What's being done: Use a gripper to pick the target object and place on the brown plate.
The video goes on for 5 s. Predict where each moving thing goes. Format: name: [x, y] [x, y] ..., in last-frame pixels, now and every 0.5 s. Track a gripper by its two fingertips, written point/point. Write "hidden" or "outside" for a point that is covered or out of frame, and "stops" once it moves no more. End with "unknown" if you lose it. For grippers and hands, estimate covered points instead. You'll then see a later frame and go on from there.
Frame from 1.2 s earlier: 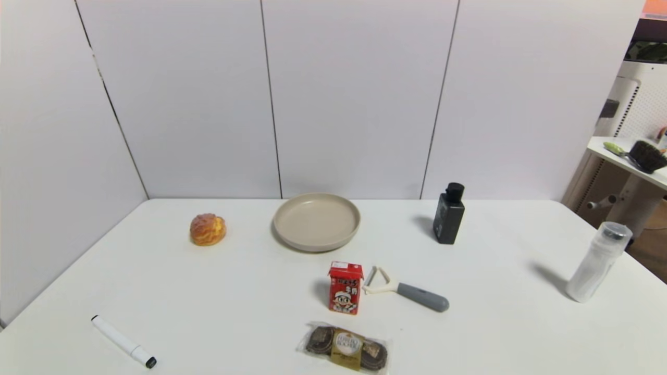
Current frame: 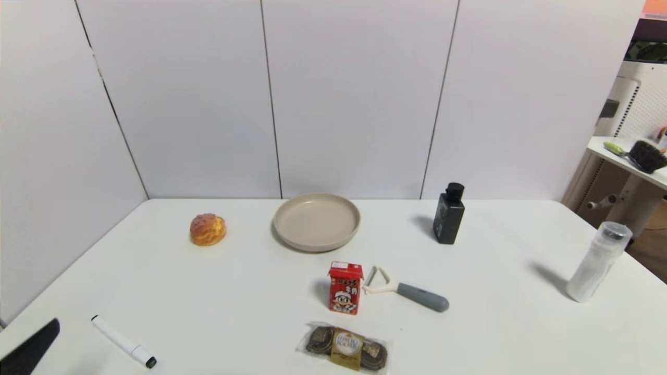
golden bread bun: [207, 229] [207, 229] [207, 229] [207, 229] [207, 229] [207, 230] [223, 218] [248, 201] [291, 202] [307, 217] [310, 221]
robot's left gripper: outside/[39, 330] [90, 175]/[152, 190] [169, 198]/[211, 210] [186, 211]/[224, 220] [186, 212]/[223, 220] [193, 220]/[221, 226] [203, 221]/[219, 224] [228, 193]/[245, 196] [288, 192]/[304, 198] [302, 202]/[323, 212] [297, 198]/[325, 211]

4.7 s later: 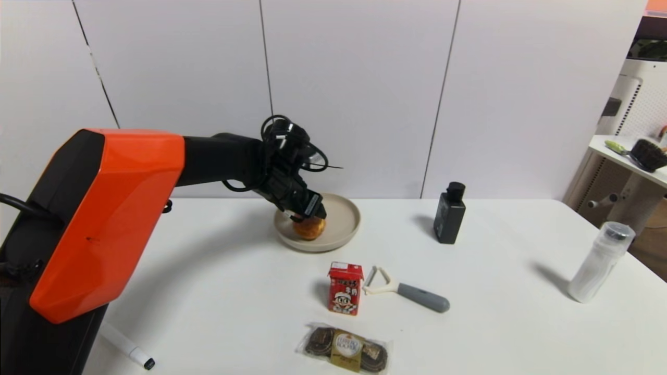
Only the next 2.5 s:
robot's left gripper: [300, 202]/[325, 213] [294, 194]/[324, 207] [225, 213]/[265, 232] [89, 302]/[148, 328] [8, 370]/outside outside

